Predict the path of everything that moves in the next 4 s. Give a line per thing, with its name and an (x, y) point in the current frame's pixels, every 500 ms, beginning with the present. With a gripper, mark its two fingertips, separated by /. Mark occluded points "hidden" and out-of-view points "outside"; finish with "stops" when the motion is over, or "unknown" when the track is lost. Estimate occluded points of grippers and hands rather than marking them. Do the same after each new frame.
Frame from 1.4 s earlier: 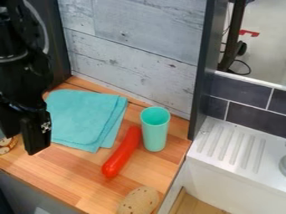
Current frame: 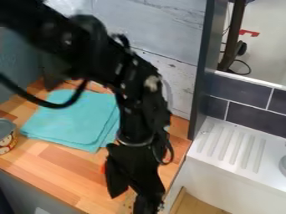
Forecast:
tan toy potato: (138, 203) (139, 202) (141, 201) (116, 190) (75, 171) (36, 156) (21, 157) (27, 159) (31, 162)
black robot gripper: (118, 195)/(147, 212) (123, 196)/(150, 212) (128, 197)/(153, 212) (105, 187)/(128, 203) (63, 169)/(85, 185) (24, 155)/(45, 170) (9, 157)/(30, 171) (16, 159)/(36, 171) (19, 162)/(41, 173)

